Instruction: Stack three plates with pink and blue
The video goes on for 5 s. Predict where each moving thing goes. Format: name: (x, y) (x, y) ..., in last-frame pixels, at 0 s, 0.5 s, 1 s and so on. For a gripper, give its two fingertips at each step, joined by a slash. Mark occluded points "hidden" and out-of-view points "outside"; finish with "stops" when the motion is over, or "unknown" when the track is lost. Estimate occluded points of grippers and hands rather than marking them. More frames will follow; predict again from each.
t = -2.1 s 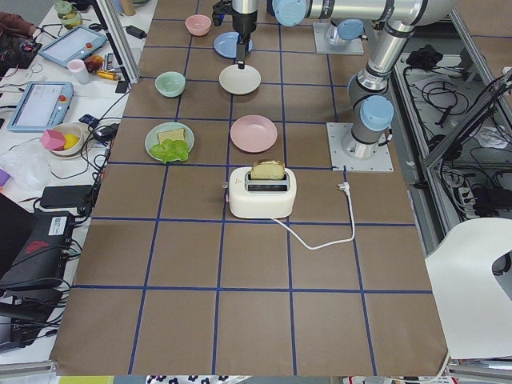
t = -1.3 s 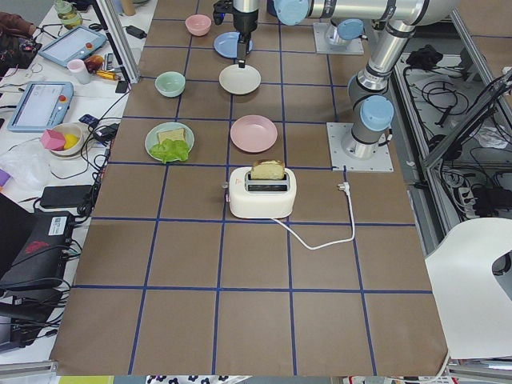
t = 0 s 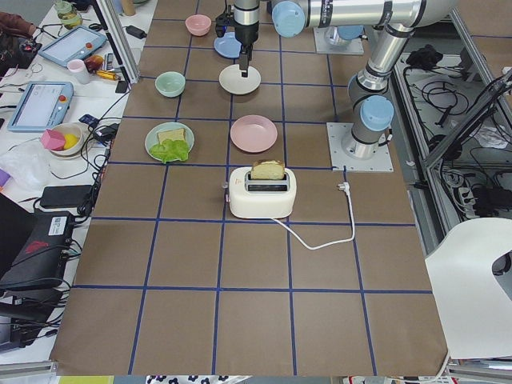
pink plate: (254, 134) (254, 134) (254, 134) (254, 134) (254, 134) (254, 134) (253, 134) (253, 134) (252, 134) (245, 123) (238, 104)
robot's left gripper: (245, 77)/(249, 61) (248, 94)/(252, 80) (257, 105)/(261, 92) (259, 112)/(263, 100) (259, 118)/(263, 107) (260, 121)/(263, 111) (260, 121)/(263, 114) (261, 120)/(262, 117) (261, 118)/(261, 117) (256, 113)/(256, 112) (248, 92)/(249, 91)

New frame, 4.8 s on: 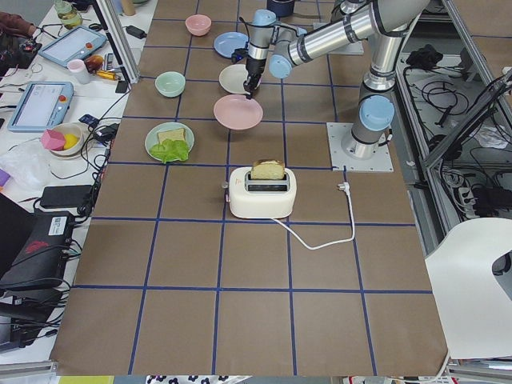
pink plate: (238, 112) (237, 93) (235, 78) (236, 71) (238, 72) (240, 74) stops
robot's left gripper: (251, 101)/(251, 101) (248, 82)/(249, 82) (248, 66)/(248, 66) (251, 58)/(251, 57) (254, 60)/(254, 60) (255, 62)/(255, 62) (255, 64)/(255, 63) (255, 66)/(256, 66) (252, 64)/(257, 61) (243, 52)/(254, 46) (234, 52)/(244, 44)

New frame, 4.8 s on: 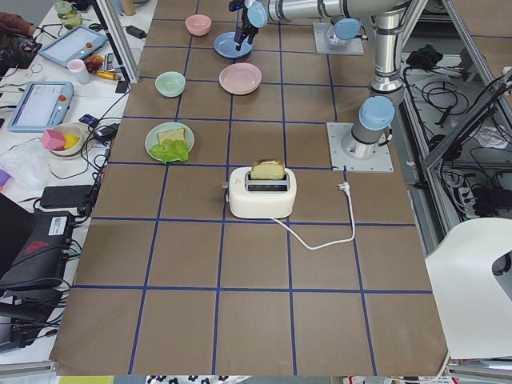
blue plate: (233, 45) (233, 45) (233, 45) (233, 45) (233, 45) (232, 44) (232, 48) (233, 55) (235, 64) (239, 74) (240, 77)
robot's left gripper: (238, 50)/(249, 43) (229, 56)/(239, 47) (227, 68)/(233, 56) (230, 75)/(236, 60) (234, 75)/(239, 59) (238, 78)/(243, 62) stops
robot's right gripper: outside outside (230, 15)/(230, 5) (234, 29)/(234, 20) (237, 35)/(237, 30) (236, 32)/(236, 31) (229, 24)/(229, 23) (229, 32)/(229, 31) (237, 53)/(237, 53) (238, 59)/(238, 55) (227, 26)/(227, 15)

